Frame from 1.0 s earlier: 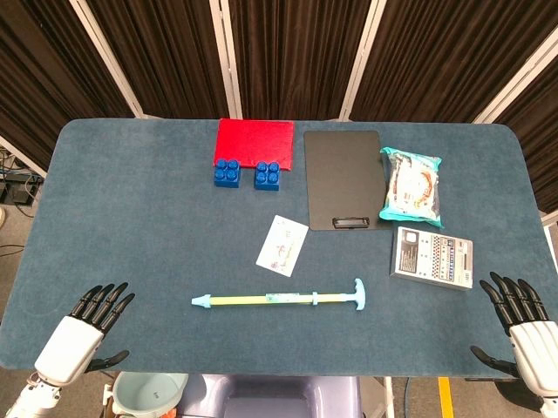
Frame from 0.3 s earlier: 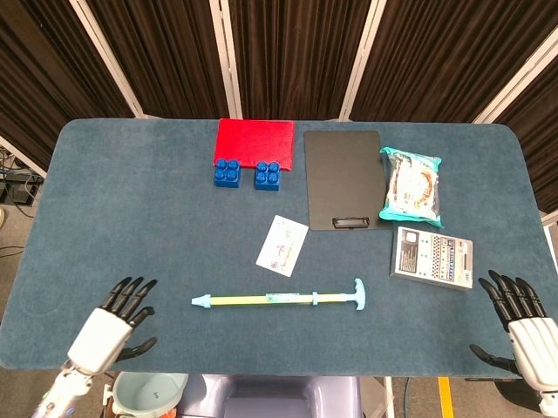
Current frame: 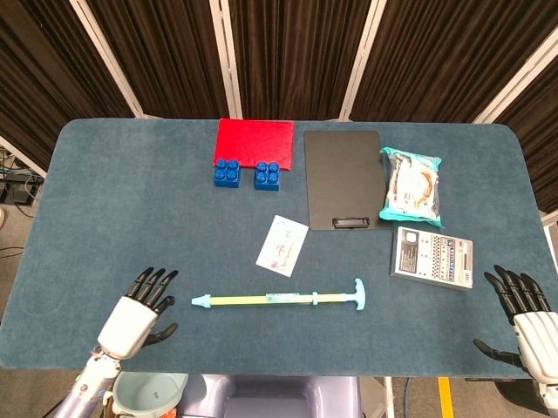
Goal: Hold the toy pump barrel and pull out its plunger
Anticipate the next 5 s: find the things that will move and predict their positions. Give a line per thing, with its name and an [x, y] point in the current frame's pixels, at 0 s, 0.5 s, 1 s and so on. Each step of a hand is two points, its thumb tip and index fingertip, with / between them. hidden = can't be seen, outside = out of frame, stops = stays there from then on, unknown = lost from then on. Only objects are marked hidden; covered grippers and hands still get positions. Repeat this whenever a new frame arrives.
yellow and light blue toy pump: [280, 299] [280, 299] [280, 299] [280, 299] [279, 290] [287, 292] [298, 316] [301, 323] [303, 327] [307, 335] [306, 336]
left robot hand: [177, 325]/[173, 301] [208, 313]/[205, 288] [218, 308]/[217, 285] [222, 310]/[221, 286] [224, 310]/[223, 286] [233, 318]/[231, 295] [243, 339]/[242, 315] [246, 344]/[245, 320] [247, 348]/[247, 323] [250, 354]/[250, 329] [248, 353]/[249, 328]
right robot hand: [474, 340]/[484, 273] [473, 334]/[484, 266] [473, 329]/[483, 262] [472, 330]/[482, 263] [473, 329]/[484, 262] [438, 332]/[439, 279] [396, 333]/[392, 291] [378, 335]/[373, 298] [369, 334]/[364, 305] [368, 330]/[363, 307] [376, 331]/[371, 312]

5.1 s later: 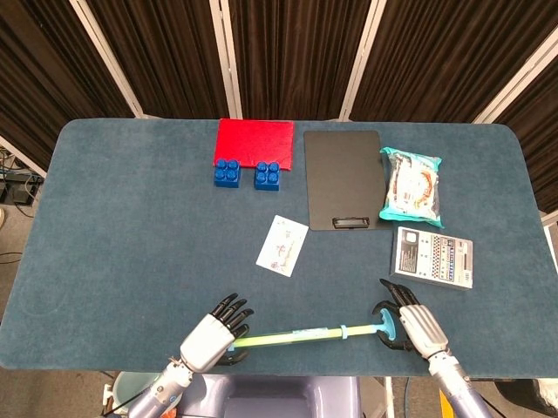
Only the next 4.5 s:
yellow and light blue toy pump: [305, 335] [304, 334] [304, 335] [304, 334] [305, 328] [310, 320] [314, 315] [314, 309] [314, 303] [318, 276]
left robot hand: [248, 352]/[248, 327] [246, 350]/[247, 325] [247, 352]/[248, 327] [245, 350]/[246, 326] [240, 347]/[240, 324] [232, 348]/[231, 327] [221, 358]/[219, 335] [207, 367]/[206, 343] [201, 363]/[200, 340] [198, 337]/[202, 310]
right robot hand: [378, 332]/[373, 313] [380, 333]/[377, 316] [380, 335]/[377, 321] [382, 335]/[379, 320] [390, 324]/[387, 310] [405, 305]/[402, 292] [422, 286]/[418, 272] [435, 262]/[431, 252] [441, 256]/[436, 244] [442, 257]/[445, 230]

